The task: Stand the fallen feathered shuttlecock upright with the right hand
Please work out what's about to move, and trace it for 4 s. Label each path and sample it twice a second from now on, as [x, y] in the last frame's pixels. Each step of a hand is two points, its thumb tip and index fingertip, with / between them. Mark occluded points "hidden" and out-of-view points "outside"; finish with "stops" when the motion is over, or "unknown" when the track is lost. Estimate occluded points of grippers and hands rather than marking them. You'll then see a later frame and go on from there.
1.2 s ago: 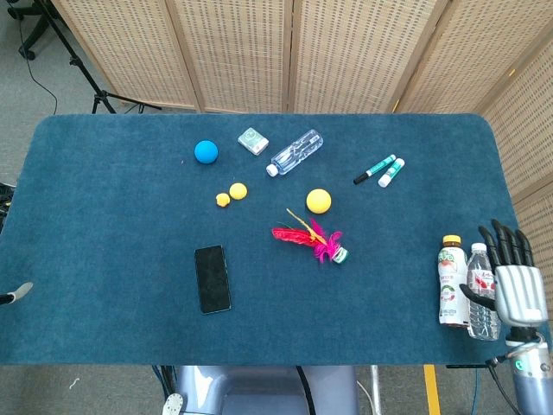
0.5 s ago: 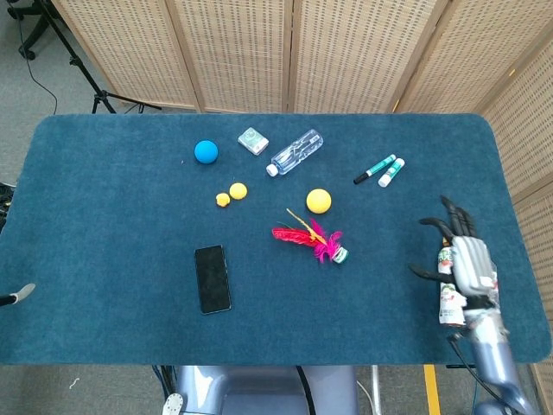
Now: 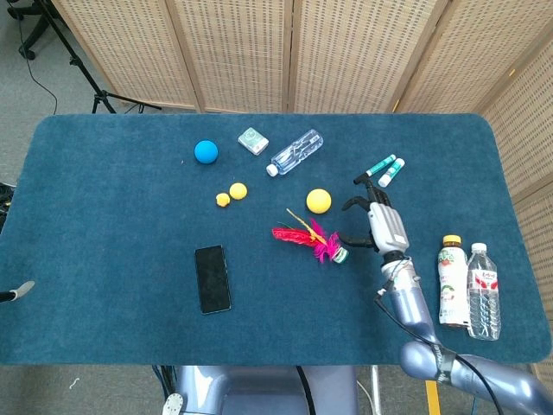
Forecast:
colorful feathered shuttlecock: [316, 240] [316, 240] [316, 240] [315, 241] [301, 237] [320, 243] [334, 250] [339, 255] [354, 264]
left robot hand: [34, 283]/[0, 220] [35, 281]/[6, 217] [32, 281]/[0, 218] [30, 281]/[0, 219] [31, 282]/[0, 219] [36, 283]/[8, 219] [38, 284]/[12, 220] stops
right robot hand: [338, 235]/[343, 209] [314, 231]/[317, 209] [301, 228]/[302, 211] [296, 225]/[300, 220] [294, 222]/[297, 218] [317, 229]/[321, 224] [336, 238]/[341, 231] [348, 247]/[353, 237] [359, 276]/[372, 213]

